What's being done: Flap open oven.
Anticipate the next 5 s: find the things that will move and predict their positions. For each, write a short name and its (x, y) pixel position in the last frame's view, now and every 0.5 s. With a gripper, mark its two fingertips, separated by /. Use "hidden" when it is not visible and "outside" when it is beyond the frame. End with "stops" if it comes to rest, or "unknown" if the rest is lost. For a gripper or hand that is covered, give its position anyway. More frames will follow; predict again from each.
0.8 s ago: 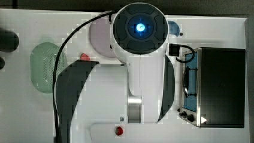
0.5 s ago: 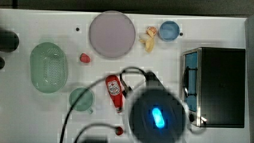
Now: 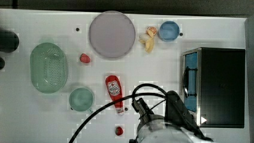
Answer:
blue oven door with black handle: (190, 81) (190, 81) (190, 81) (190, 81) (190, 81) (190, 81) (190, 81) (183, 81) (174, 81) (169, 81) (168, 81)
gripper: (153, 124)/(143, 108) (154, 107)/(148, 99) (180, 97)/(172, 92) (203, 86)/(196, 84) (201, 84)/(195, 83) (196, 85)/(189, 85) (196, 85)/(189, 85) (184, 83)/(178, 83) (166, 81)/(160, 81) (154, 85)/(149, 86) (149, 83)/(144, 81)

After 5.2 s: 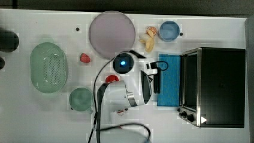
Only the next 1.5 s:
gripper: (145, 77)/(140, 73) (147, 68)/(141, 62) (156, 81)/(150, 72) (152, 81)/(146, 73)

